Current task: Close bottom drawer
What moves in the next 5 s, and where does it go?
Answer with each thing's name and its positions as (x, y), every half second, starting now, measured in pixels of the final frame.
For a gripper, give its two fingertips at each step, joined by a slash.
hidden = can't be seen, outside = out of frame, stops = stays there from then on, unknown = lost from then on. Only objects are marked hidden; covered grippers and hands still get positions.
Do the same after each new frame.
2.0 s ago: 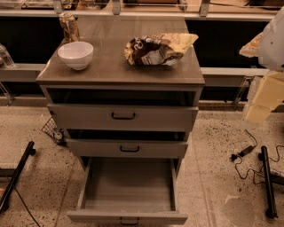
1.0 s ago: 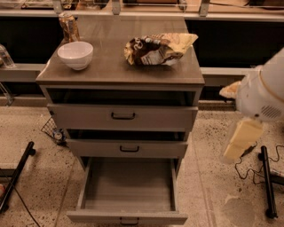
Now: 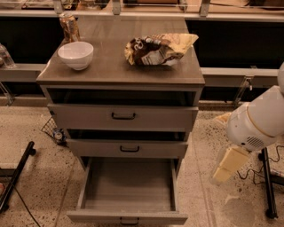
robot gripper with yellow fingers: (214, 120)/(216, 181) (209, 145)/(206, 204) (203, 170)/(197, 225) (198, 180)/(193, 225) (194, 186)/(190, 225) (190, 192)/(187, 225) (187, 197)/(184, 225) (187, 202)/(183, 225) (183, 211)/(180, 225) (182, 216)/(179, 225) (181, 221)/(177, 225)

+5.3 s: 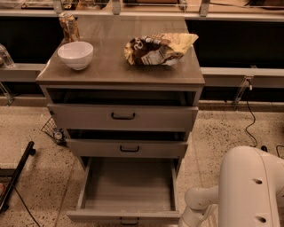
robot gripper with yellow fingers: (181, 225)/(176, 225) (178, 225)/(175, 225) (176, 225)/(174, 225) (180, 225)/(179, 225) (180, 225)/(180, 225) (176, 225)/(177, 225) (172, 225)/(173, 225) (167, 225)/(168, 225) (162, 224)/(164, 225) (159, 220)/(161, 223) (157, 217)/(159, 219)

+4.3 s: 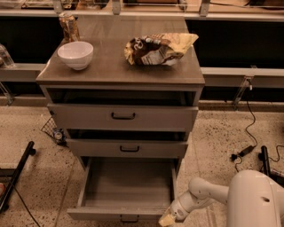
gray drawer with black handle: (129, 189) (129, 187) (129, 186) (129, 185) (129, 185) (129, 185) (129, 185) (129, 183) (130, 180) (130, 178) (130, 175)
robot gripper with yellow fingers: (159, 221)/(161, 224) (158, 218)/(159, 221) (158, 216)/(160, 219) (159, 215)/(161, 218) (161, 219)/(162, 221) (162, 221)/(163, 224) (159, 219)/(161, 222) (156, 215)/(158, 218) (154, 211)/(155, 214) (151, 207)/(152, 210) (149, 204)/(150, 206)

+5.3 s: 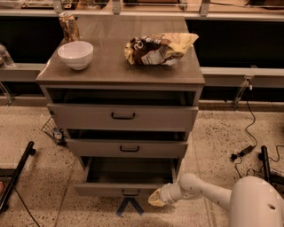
gray drawer with black handle: (130, 172) (130, 172) (130, 171) (131, 167) (131, 164) (131, 161) stops
robot gripper with yellow fingers: (148, 200)/(149, 203) (148, 199)/(149, 202) (149, 195)/(150, 197) (149, 188)/(150, 190) (148, 182)/(149, 184) (146, 176)/(147, 178) (145, 172)/(146, 175) (145, 173)/(146, 175) (146, 173)/(147, 175) (147, 173)/(148, 176) (149, 175)/(150, 177)

